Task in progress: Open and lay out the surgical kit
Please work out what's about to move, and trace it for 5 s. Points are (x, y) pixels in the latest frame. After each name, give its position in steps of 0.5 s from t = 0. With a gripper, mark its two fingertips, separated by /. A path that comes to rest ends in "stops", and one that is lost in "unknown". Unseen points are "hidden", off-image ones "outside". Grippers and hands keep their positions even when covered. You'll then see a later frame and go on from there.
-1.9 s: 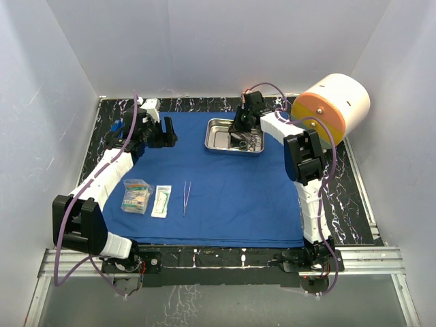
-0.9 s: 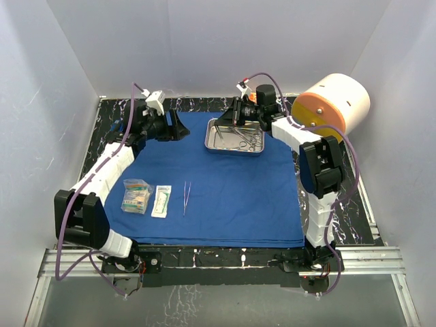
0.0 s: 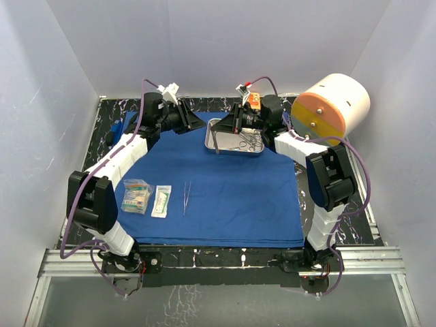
flat steel tweezers: (215, 140) (213, 141) (211, 148) (210, 148) (210, 148) (210, 148) (210, 148) (207, 151) (204, 157) (201, 183) (197, 202)
robot's left gripper: (202, 125)/(206, 124) (203, 132)/(208, 130) (204, 125)/(208, 126) (205, 125)/(208, 125) (206, 126)/(209, 126) (206, 129)/(208, 130) (206, 130)/(207, 130) (207, 129)/(207, 129) (202, 139)/(203, 139) (202, 168)/(203, 168) (199, 187)/(200, 187)
robot's right gripper: (210, 127)/(211, 127) (210, 128)/(210, 128) (207, 137)/(207, 137) (205, 136)/(205, 135) (205, 136)/(205, 136) (205, 136)/(205, 136) (205, 137)/(205, 137) (205, 136)/(205, 136) (211, 137)/(212, 137) (236, 138)/(239, 137) (251, 149)/(254, 148)

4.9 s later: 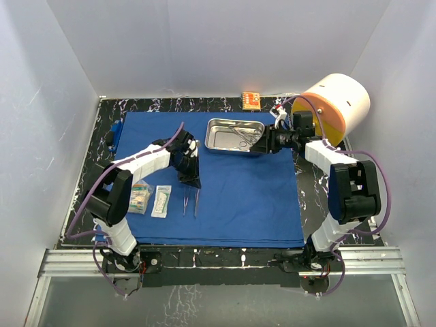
robot's left gripper: (200, 187)/(201, 187) (199, 185)/(200, 185) (197, 186)/(198, 186) (197, 186)/(198, 186) (197, 188)/(199, 188) (195, 186)/(201, 186) (191, 167)/(204, 170) (183, 149)/(199, 154) stops
robot's right gripper: (250, 149)/(254, 148) (252, 148)/(255, 148) (252, 149)/(255, 149) (253, 149)/(256, 148) (253, 149)/(256, 148) (253, 150)/(257, 149) (250, 130)/(256, 127) (231, 137)/(238, 131) (230, 135)/(237, 129) (231, 133)/(238, 128) (232, 130)/(237, 126)

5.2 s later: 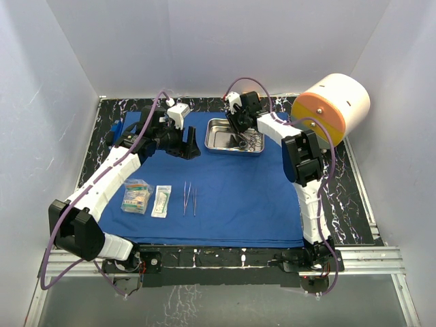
small pointed steel tweezers: (241, 134) (243, 136) (243, 135) (232, 133) (222, 132) (220, 134) (217, 136) (215, 138) (214, 139) (212, 140) (209, 141)
robot's left gripper: (185, 147)/(200, 152) (184, 147)/(199, 152) (183, 146)/(199, 151) (183, 137)/(200, 141) (197, 123)/(207, 123) (204, 122)/(210, 120) (203, 124)/(209, 122) (202, 126)/(208, 124) (202, 126)/(206, 125) stops
robot's right gripper: (232, 131)/(237, 127) (233, 131)/(236, 129) (233, 125)/(234, 124) (226, 108)/(227, 107) (214, 121)/(215, 120) (209, 126)/(210, 125) (209, 126)/(210, 126) (209, 127)/(209, 126) (205, 130)/(206, 130) stops

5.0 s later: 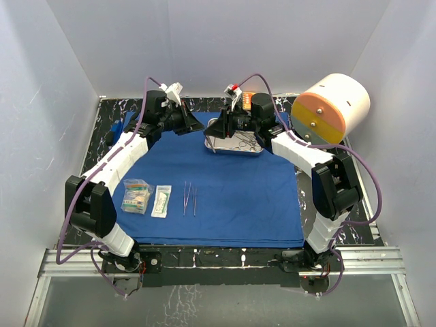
small pointed steel tweezers: (209, 141) (207, 155) (210, 190) (208, 196) (205, 202) (204, 202) stops
robot's left gripper: (203, 126)/(204, 126) (203, 142)/(204, 142) (209, 177)/(210, 177) (206, 188)/(207, 188) (204, 189)/(205, 189) (203, 190)/(203, 190) (202, 190)/(203, 190) (200, 191)/(201, 191) (201, 191)/(202, 191) stops
robot's right gripper: (204, 131)/(206, 129) (222, 129)/(227, 125) (249, 145)/(256, 140) (254, 152)/(264, 147) stops

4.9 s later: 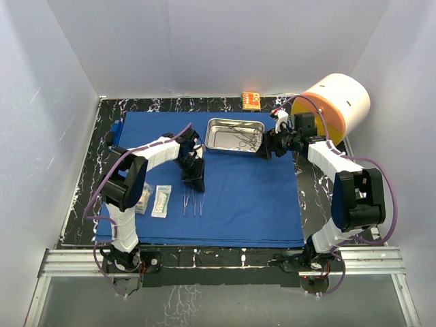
robot's left gripper: (200, 191)/(204, 190) (197, 177)/(208, 177) (192, 157)/(208, 163) (185, 151)/(201, 156) (182, 150)/(197, 153) (181, 149)/(196, 152) stops
robot's right gripper: (255, 154)/(266, 149) (254, 148)/(265, 142) (239, 133)/(250, 124) (236, 143)/(244, 135) (234, 136)/(237, 133) (231, 137)/(232, 135) (229, 125)/(234, 121) (231, 129)/(237, 124) (237, 134)/(242, 130) (236, 135)/(237, 134) (233, 135)/(233, 134)

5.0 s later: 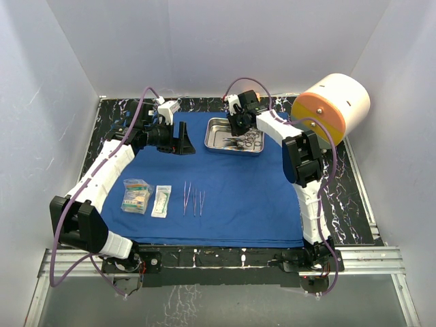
steel surgical scissors: (239, 142) (239, 142) (238, 142) (237, 142) (234, 142) (230, 141) stops
robot's right gripper: (232, 135)/(233, 134) (234, 132)/(239, 128) (234, 133)/(239, 129) (237, 131)/(239, 131) (228, 134)/(233, 131) (223, 132)/(228, 129) (223, 131)/(224, 130) (228, 137)/(232, 134) (231, 141)/(236, 134) (230, 144)/(235, 135) (235, 138)/(236, 137)

